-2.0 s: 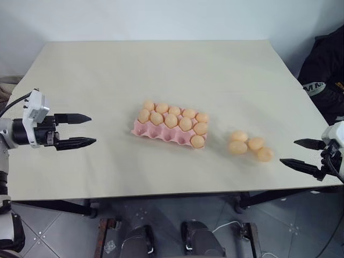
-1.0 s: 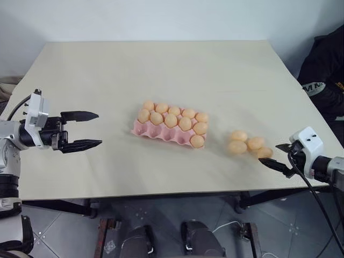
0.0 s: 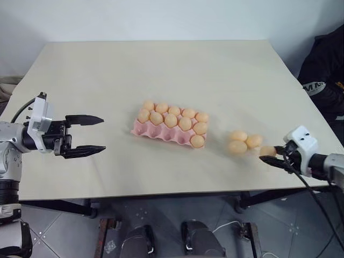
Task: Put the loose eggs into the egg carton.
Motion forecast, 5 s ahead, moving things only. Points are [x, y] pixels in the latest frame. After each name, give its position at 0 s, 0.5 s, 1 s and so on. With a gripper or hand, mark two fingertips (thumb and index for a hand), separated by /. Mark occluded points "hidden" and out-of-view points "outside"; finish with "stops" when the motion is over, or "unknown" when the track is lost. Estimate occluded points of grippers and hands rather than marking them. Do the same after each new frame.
light brown egg: [268, 153] [244, 141] [208, 135] [179, 131] [184, 134] [186, 135] [186, 135] [183, 135] [181, 134] stops
light brown egg: [254, 141] hidden hidden hidden hidden [257, 143] [258, 143] [253, 141] [252, 140] [250, 137] [247, 113]
left gripper: [104, 121]/[106, 147] [103, 123]/[105, 149] [101, 125]/[103, 152] [99, 126]/[102, 153] [98, 125]/[101, 152] [102, 120]/[106, 147] [105, 120]/[108, 147] [105, 122]/[108, 149] [102, 126]/[107, 153] [100, 126]/[106, 152] [100, 124]/[106, 150]
right gripper: [271, 147]/[259, 157] [248, 136]/[235, 147] [211, 129]/[200, 140] [181, 124]/[171, 138] [193, 115]/[182, 136] [268, 126]/[255, 148] [320, 134]/[304, 154] [299, 130]/[287, 149] [260, 131]/[251, 148] [253, 131]/[245, 144] [251, 107]/[241, 120]

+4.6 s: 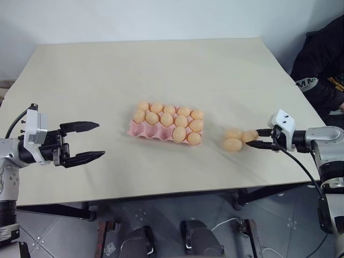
light brown egg: [250, 137] [247, 107] [190, 112] [160, 125] [161, 130] [166, 130] stops
light brown egg: [234, 134] [233, 134] hidden hidden [233, 134] [238, 137] [238, 137] [238, 137] [238, 137] [238, 134] [237, 128]
left gripper: [100, 125]/[105, 152] [100, 123]/[106, 150] [100, 124]/[105, 151] [95, 129]/[101, 156] [92, 128]/[99, 155] [96, 124]/[103, 152] [99, 118]/[104, 144] [101, 117]/[105, 142] [100, 122]/[104, 148] stops
right gripper: [253, 131]/[245, 143] [250, 101]/[240, 114] [195, 105]/[185, 118] [166, 120]/[156, 132] [167, 121]/[155, 141] [207, 102]/[197, 125] [279, 129]/[269, 151] [283, 148]/[271, 169] [259, 143]/[242, 156] [251, 142]/[232, 151] [244, 138]/[226, 146]

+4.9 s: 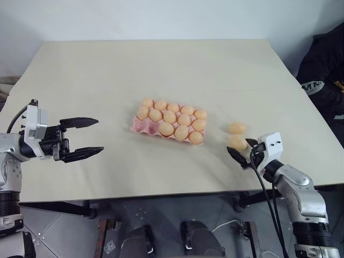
light brown egg: [182, 133] [182, 133] [179, 132] hidden hidden [177, 133] [177, 133] [181, 132] [181, 132] [176, 132] [173, 132]
light brown egg: [166, 130] [166, 130] [163, 129] [162, 129] [159, 129] [160, 130] [161, 130] [165, 130] [165, 130] [160, 129] [158, 130]
light brown egg: [238, 143] [236, 140] [197, 114] [161, 117] [144, 123] [145, 126] [146, 126] [150, 125] [150, 125] [145, 126] [143, 126]
light brown egg: [237, 128] [236, 124] [235, 116] [233, 114] [229, 111] hidden [232, 113] [235, 115] [236, 115] [231, 114] [227, 113]
left gripper: [99, 121]/[104, 148] [98, 125]/[103, 150] [98, 124]/[104, 149] [94, 126]/[101, 152] [91, 127]/[99, 154] [91, 126]/[99, 152] [97, 119]/[105, 145] [94, 120]/[101, 146] [90, 118]/[96, 144] [87, 125]/[94, 150] [86, 128]/[94, 153]
right gripper: [245, 139]/[226, 147] [242, 138]/[227, 141] [203, 112]/[189, 120] [168, 114]/[156, 124] [151, 117]/[139, 130] [165, 105]/[153, 125] [206, 98]/[192, 119] [282, 113]/[266, 131] [304, 125]/[285, 139] [276, 109]/[258, 120] [242, 102]/[225, 109]

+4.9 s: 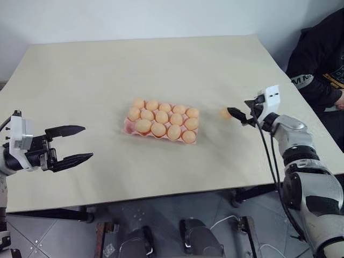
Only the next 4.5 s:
light brown egg: [174, 132] [173, 132] [171, 132] [169, 132] hidden [164, 132] stops
light brown egg: [158, 130] [157, 130] [155, 130] [154, 130] [153, 130] [151, 130] stops
light brown egg: [143, 126] [142, 126] [140, 126] [139, 126] [138, 126] [136, 127] stops
light brown egg: [227, 113] [227, 112] [194, 104] [162, 96] [135, 107] [124, 115] [122, 115] [121, 115] [121, 118] [119, 124]
left gripper: [86, 128]/[94, 154] [86, 126]/[95, 152] [84, 125]/[93, 150] [83, 123]/[92, 149] [76, 126]/[87, 151] [70, 129]/[82, 155] [68, 128]/[81, 155] [67, 130]/[80, 156] [64, 129]/[78, 155] [63, 128]/[78, 154]
right gripper: [244, 101]/[227, 108] [234, 107]/[218, 113] [201, 99]/[187, 107] [168, 92]/[156, 100] [142, 103]/[132, 112] [131, 111]/[123, 120] [129, 110]/[121, 120] [128, 110]/[119, 121] [127, 113]/[118, 125] [114, 106]/[100, 124]
hand on the left: outside outside outside [340, 87]/[343, 92] [340, 87]/[343, 92] [336, 85]/[339, 91] [333, 84]/[336, 90] stops
hand on the right: outside outside outside [339, 88]/[330, 103] [339, 88]/[330, 103] [335, 87]/[326, 101] [332, 85]/[324, 100] stops

